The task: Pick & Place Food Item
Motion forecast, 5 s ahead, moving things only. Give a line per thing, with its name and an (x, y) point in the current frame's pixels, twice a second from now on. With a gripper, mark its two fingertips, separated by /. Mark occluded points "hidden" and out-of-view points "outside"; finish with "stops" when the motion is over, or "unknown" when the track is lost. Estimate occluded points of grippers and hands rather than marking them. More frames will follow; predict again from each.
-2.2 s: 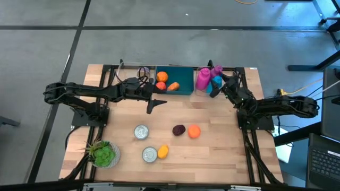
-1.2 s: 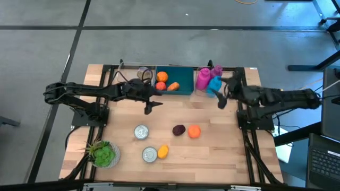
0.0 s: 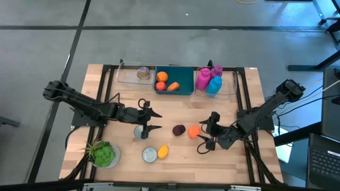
orange-red round fruit: (194, 132) (194, 132) (194, 132) (194, 132) (194, 129) (195, 127) (193, 125) (187, 123) (180, 120) (177, 113) (174, 107)
robot's left gripper: (162, 119)/(161, 128) (161, 119)/(161, 128) (160, 119)/(161, 128) (160, 118)/(160, 127) (160, 118)/(160, 127) (159, 118)/(160, 127) (159, 115)/(160, 123) (160, 110)/(163, 117) (164, 110)/(167, 117) (172, 109)/(172, 116) (174, 103)/(174, 110)
robot's right gripper: (197, 135)/(200, 123) (198, 142)/(199, 129) (197, 143)/(197, 130) (195, 139)/(196, 127) (191, 134)/(193, 123) (193, 132)/(196, 122) (193, 130)/(195, 122) (184, 127)/(184, 118) (176, 124)/(177, 115) (170, 116)/(171, 106) (169, 113)/(171, 103)

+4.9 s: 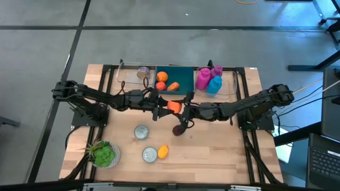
orange-red round fruit: (174, 107) (174, 107) (174, 108) (175, 105) (174, 99) (170, 92) (166, 84) (171, 77) (176, 76) stops
robot's left gripper: (173, 104)/(174, 110) (173, 102)/(174, 110) (174, 103)/(174, 109) (174, 102)/(175, 109) (172, 96)/(173, 104) (170, 88)/(171, 95) (163, 80)/(165, 86) (168, 74)/(172, 80) (172, 72)/(176, 78) (171, 74)/(176, 78) (169, 74)/(174, 78)
robot's right gripper: (169, 113)/(171, 103) (169, 115)/(170, 106) (168, 119)/(169, 106) (171, 118)/(174, 103) (188, 112)/(193, 97) (199, 108)/(206, 96) (198, 107)/(205, 95) (196, 107)/(203, 96) (195, 110)/(201, 98) (194, 114)/(199, 101) (194, 116)/(198, 103)

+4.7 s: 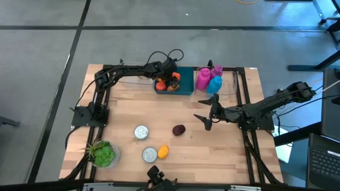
robot's left gripper: (170, 74)/(175, 79) (169, 73)/(174, 77) (169, 73)/(176, 79) (170, 70)/(177, 77) (171, 62)/(177, 71) (171, 74)/(174, 84) (167, 75)/(169, 88) (150, 87)/(151, 99) (149, 105)/(148, 116) (145, 115)/(146, 126) (139, 121)/(140, 132)
robot's right gripper: (194, 115)/(198, 102) (194, 117)/(197, 104) (194, 117)/(197, 104) (194, 117)/(197, 104) (194, 116)/(198, 103) (193, 114)/(197, 100) (192, 110)/(195, 96) (192, 111)/(194, 98) (190, 117)/(190, 104) (182, 124)/(182, 111) (175, 126)/(175, 113)

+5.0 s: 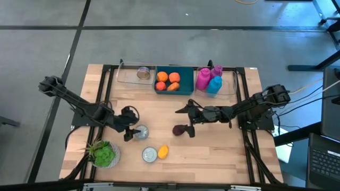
silver tin can: (141, 132) (141, 132) (141, 132) (142, 132) (142, 131) (143, 125) (144, 123) stops
robot's left gripper: (139, 121)/(140, 132) (138, 129)/(139, 139) (139, 130)/(141, 136) (139, 128)/(140, 133) (139, 125)/(141, 130) (141, 118)/(143, 122) (144, 115)/(146, 120) (139, 112)/(141, 116) (137, 109)/(141, 115) (130, 109)/(137, 115) (136, 116)/(142, 120)

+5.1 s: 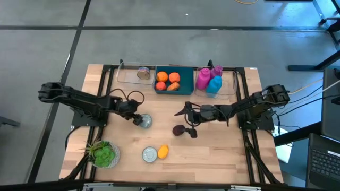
robot's left gripper: (137, 116)/(142, 120) (137, 116)/(143, 120) (139, 115)/(144, 118) (140, 116)/(145, 119) (141, 117)/(143, 119) (140, 118)/(141, 119) (142, 118)/(142, 118) (143, 114)/(143, 114) (144, 113)/(144, 113) (147, 108)/(148, 111) (148, 107)/(148, 113)

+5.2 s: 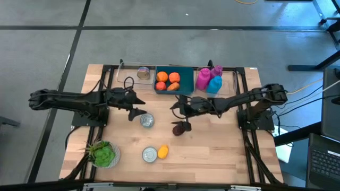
silver tin can: (147, 120) (147, 120) (147, 120) (147, 120) (147, 120) (147, 120) (148, 120) (152, 117) (156, 115) stops
robot's left gripper: (146, 103)/(147, 111) (143, 104)/(144, 112) (144, 102)/(146, 111) (135, 111)/(138, 121) (136, 113)/(138, 124) (138, 115)/(139, 127) (143, 116)/(144, 129) (148, 110)/(150, 123) (152, 109)/(153, 121) stops

